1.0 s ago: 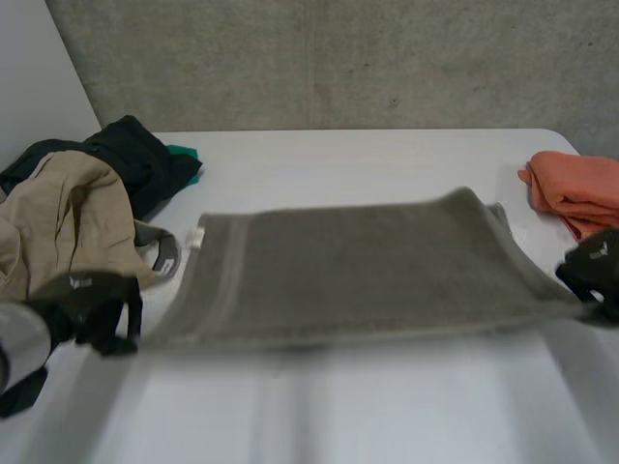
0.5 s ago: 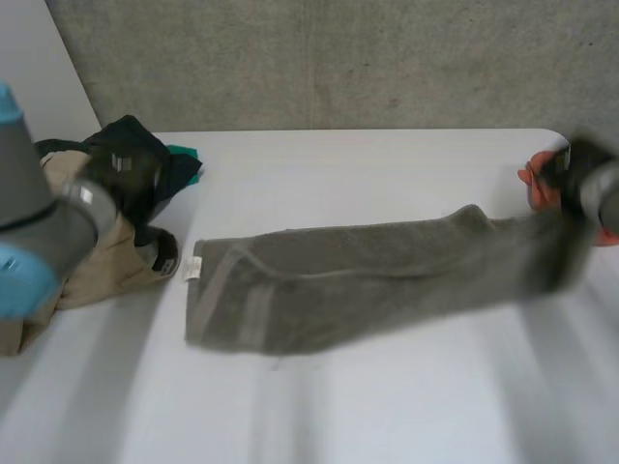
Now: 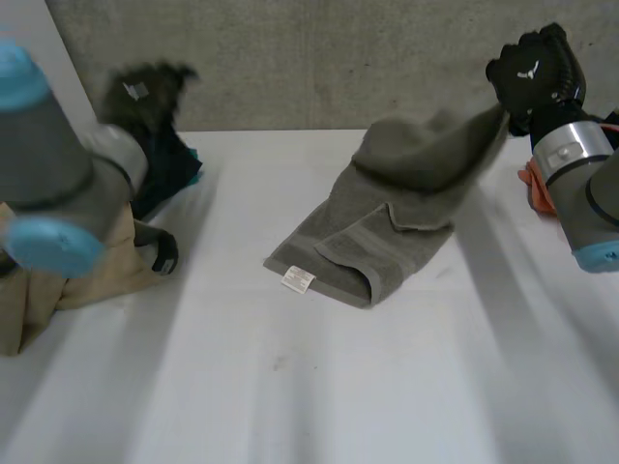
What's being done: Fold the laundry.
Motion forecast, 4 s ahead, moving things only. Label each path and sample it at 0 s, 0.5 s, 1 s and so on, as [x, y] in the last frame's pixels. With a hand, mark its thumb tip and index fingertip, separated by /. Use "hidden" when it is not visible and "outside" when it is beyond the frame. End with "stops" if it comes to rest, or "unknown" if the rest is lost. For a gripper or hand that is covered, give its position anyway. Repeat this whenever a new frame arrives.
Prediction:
grey towel: [387, 205] [432, 178] [410, 178] [291, 200] [294, 231] [298, 262] [324, 215] [358, 217] [319, 53]
left robot hand: [170, 135]/[195, 73] [320, 262]/[325, 188] [332, 259]/[330, 229] [188, 164]/[193, 141] [172, 201]/[175, 179] [155, 237]/[158, 217] [93, 174]/[89, 155] [132, 133]/[131, 118] [110, 41]/[116, 25]
right robot hand: [513, 130]/[505, 108] [538, 37]/[527, 8] outside [541, 165]/[532, 143] [541, 190]/[532, 170] [540, 215]/[531, 196] [611, 145]/[600, 126] [556, 138]/[539, 120] [544, 68]/[536, 41]

